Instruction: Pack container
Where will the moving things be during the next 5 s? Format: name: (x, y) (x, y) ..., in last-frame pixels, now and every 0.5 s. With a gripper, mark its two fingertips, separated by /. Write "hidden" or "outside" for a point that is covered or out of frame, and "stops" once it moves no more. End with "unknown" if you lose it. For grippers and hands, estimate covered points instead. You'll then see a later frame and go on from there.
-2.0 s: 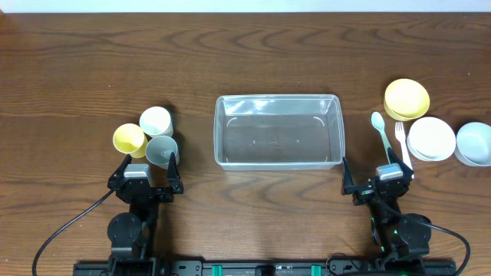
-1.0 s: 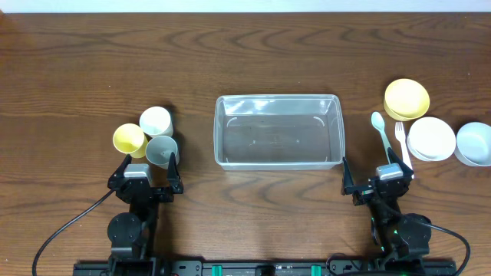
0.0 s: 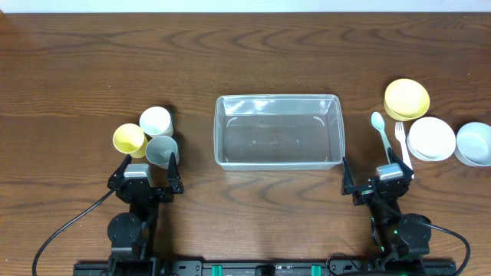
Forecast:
grey cup: (163, 152) (163, 152) (163, 152) (163, 152) (163, 152) (163, 152) (163, 152) (163, 152) (163, 152) (162, 156) (161, 163)
robot's left gripper: (131, 154)/(172, 154) (131, 154)/(172, 154) (131, 154)/(172, 154) (133, 157)/(172, 155) (120, 145)/(163, 140) (128, 138)/(167, 132) (155, 144)/(167, 142) (158, 149)/(175, 146) (169, 142)/(192, 141) (169, 153)/(189, 153) (178, 157)/(179, 157)
robot's right gripper: (343, 158)/(386, 148) (343, 158)/(386, 148) (342, 158)/(385, 148) (343, 158)/(385, 150) (351, 141)/(397, 135) (353, 121)/(394, 120) (350, 128)/(384, 128) stops

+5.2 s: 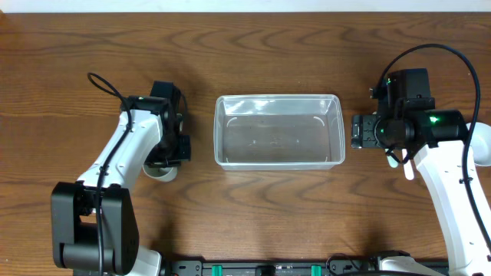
grey cup: (160, 166) (188, 138) (225, 121) (230, 116) (226, 115) (223, 113) (223, 113) (223, 113) hidden hidden hidden
white cup: hidden hidden (156, 123) (156, 123) (156, 123) (157, 123) (158, 120) (164, 108) hidden hidden hidden
clear plastic container: (279, 132) (278, 132) (277, 132) (274, 131) (271, 130) stops
robot's left gripper: (177, 162)/(178, 162) (220, 105)/(221, 105) (245, 117)/(245, 117) (236, 116)/(240, 118) (221, 94)/(243, 106) (139, 86)/(171, 83) (170, 128)/(182, 126) (181, 102)/(182, 102) (235, 123)/(236, 124) (237, 145)/(238, 146) (223, 141)/(239, 150)

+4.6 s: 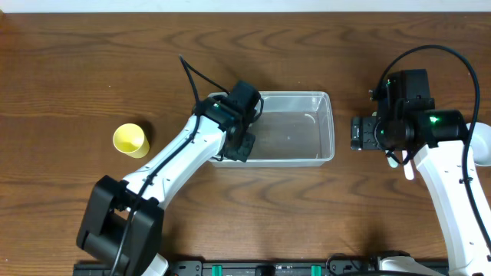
yellow cup: (130, 140) (130, 140) (130, 140) (132, 143) (133, 146) hidden hidden hidden (254, 122) stops
robot's left gripper: (236, 147)/(239, 148) (219, 126)/(238, 135) (117, 95)/(150, 90) (141, 150)/(161, 144) (150, 139)/(151, 139) (235, 88)/(236, 88) (267, 118)/(267, 119) (257, 123)/(269, 134) (232, 70)/(257, 86) (117, 68)/(151, 61) (129, 106)/(161, 100)
robot's right gripper: (350, 132)/(387, 133) (350, 134)/(387, 135) (350, 134)/(388, 134) (350, 134)/(388, 134) (350, 135)/(388, 135) (350, 134)/(388, 135) (350, 134)/(388, 135) (350, 135)/(388, 135) (349, 135)/(389, 136) (366, 99)/(407, 101) (378, 82)/(416, 83)

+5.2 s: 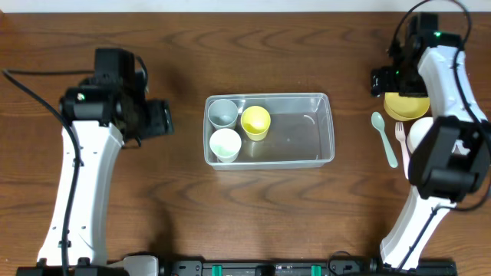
yellow bowl: (407, 100) (407, 92) (407, 71) (353, 62) (302, 108) (301, 121) stops
white bowl: (431, 139) (431, 139) (431, 139) (431, 139) (431, 139) (431, 139) (431, 139) (431, 139) (431, 141) (429, 148) (389, 124)
robot's left gripper: (141, 127)/(171, 122) (145, 137)/(174, 132) stops
robot's right gripper: (371, 98)/(405, 98) (381, 105)/(386, 105) (386, 84)/(386, 84) (310, 62)/(310, 62) (279, 126)/(279, 126) (281, 129)/(293, 123) (337, 57)/(372, 54) (411, 111)/(445, 122) (398, 142)/(421, 149) (409, 145)/(409, 145) (410, 101)/(410, 101)

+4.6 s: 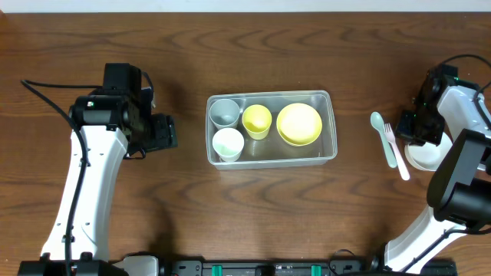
white bowl: (429, 150) (379, 118) (328, 86) (308, 114) (302, 124) stops
grey-blue bowl: hidden hidden (475, 144) (475, 144) (475, 144) (475, 144) (474, 145) (469, 147) (435, 115) (372, 77) (323, 108)
robot's right gripper: (410, 144)/(410, 144) (398, 81)/(398, 81) (298, 101)/(298, 101) (280, 126)/(299, 117) (333, 92)/(363, 87) (469, 97)/outside (452, 130)/(480, 148) (456, 145)/(456, 145) (436, 94)/(436, 94) (305, 86)/(305, 86) (286, 121)/(293, 118)

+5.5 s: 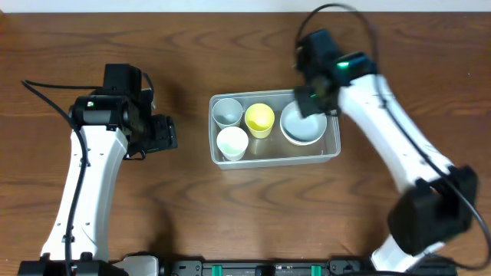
mint green spoon: hidden (384, 139) (384, 139) (384, 139) (382, 139) (381, 140) (379, 129) (375, 110) (372, 92) (309, 111) (295, 140)
robot's right gripper: (300, 108)/(322, 102) (377, 102)/(410, 104) (369, 135)/(400, 138) (361, 142)/(391, 147) (360, 145)/(390, 149) (369, 134)/(384, 136) (377, 133)/(384, 134) (379, 134)/(382, 134) (374, 97)/(377, 96) (290, 113)/(291, 111) (281, 144)/(288, 126)

